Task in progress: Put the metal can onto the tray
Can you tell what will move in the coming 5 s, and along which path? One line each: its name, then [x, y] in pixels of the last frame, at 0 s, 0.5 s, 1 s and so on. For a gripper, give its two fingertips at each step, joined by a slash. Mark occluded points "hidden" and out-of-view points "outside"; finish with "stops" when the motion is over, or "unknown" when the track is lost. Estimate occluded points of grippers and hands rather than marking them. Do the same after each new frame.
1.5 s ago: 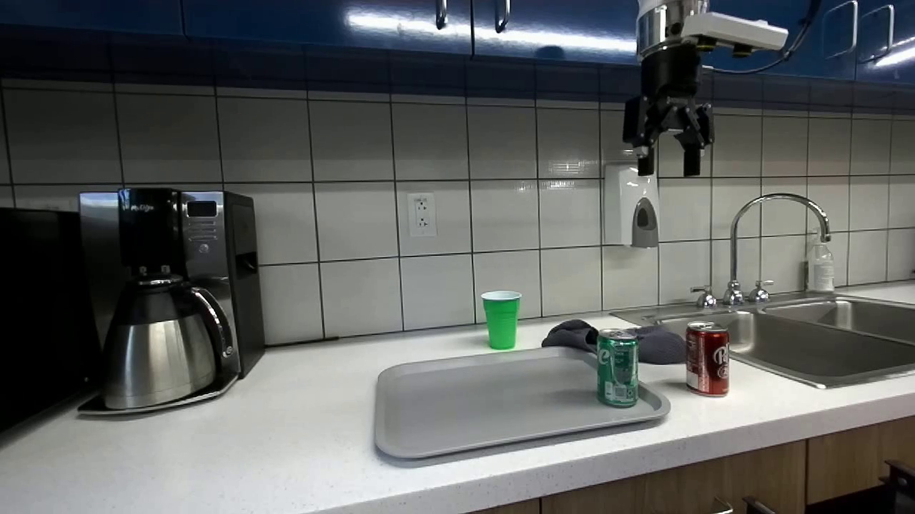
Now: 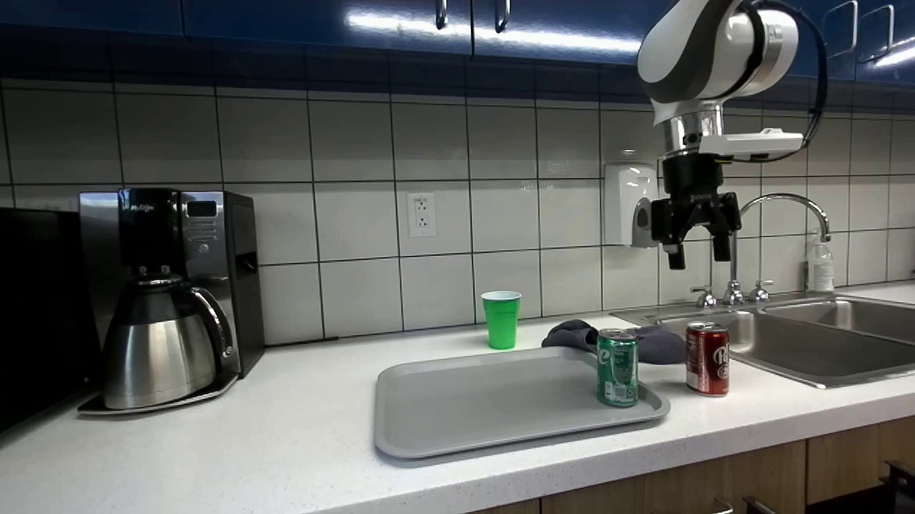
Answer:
red soda can: [708, 358] [708, 358] [708, 358] [708, 358] [708, 358] [708, 358] [708, 358] [707, 358] [704, 353] [698, 347] [666, 326]
gripper: [720, 261]/[681, 269] [722, 284]/[683, 294] [727, 294]/[687, 304] [731, 306]/[689, 317] [733, 316]/[691, 328] [735, 327]/[693, 339] [734, 338]/[693, 351] [732, 347]/[692, 359] [727, 354]/[699, 363] [715, 343]/[688, 352] [685, 307]/[659, 316]

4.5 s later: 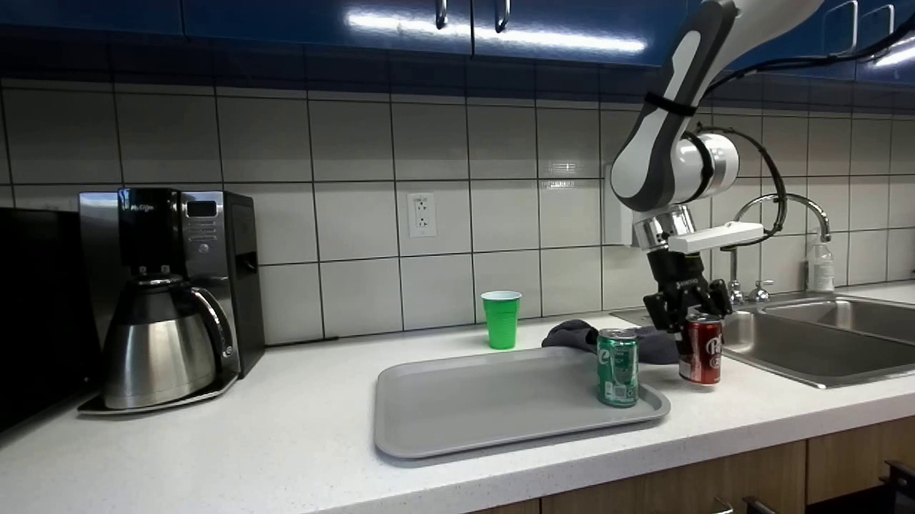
red soda can: [701, 348] [668, 328] [636, 307] [600, 296] [562, 293] [523, 303] [522, 317] [532, 328] [535, 329] [534, 335] [540, 346]
gripper: [717, 345]/[690, 354] [687, 309]/[661, 317] [651, 297]/[626, 305] [617, 290]/[593, 298] [573, 292]/[550, 298] [534, 299]/[512, 305] [536, 322]/[515, 329] [546, 325]/[526, 333] [546, 325]/[529, 334] [545, 330]/[528, 340] [553, 343]/[539, 354]

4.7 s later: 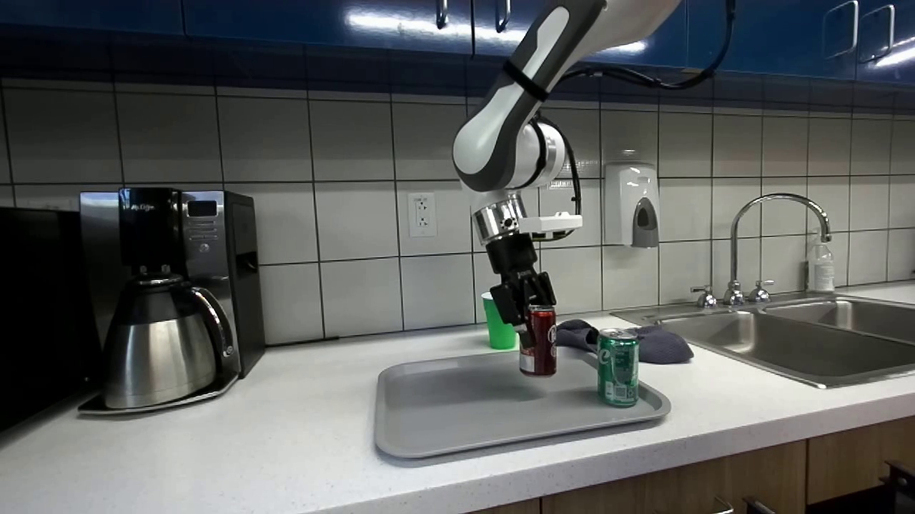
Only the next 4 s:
red soda can: [538, 341] [542, 349] [545, 354] [547, 360] stops
gripper: [548, 336]/[533, 346] [554, 346]/[540, 358] [555, 348]/[541, 360] [556, 344]/[539, 359] [553, 340]/[533, 357] [540, 328]/[520, 344] [541, 294]/[522, 309] [553, 270]/[534, 281] [578, 248]/[562, 261]

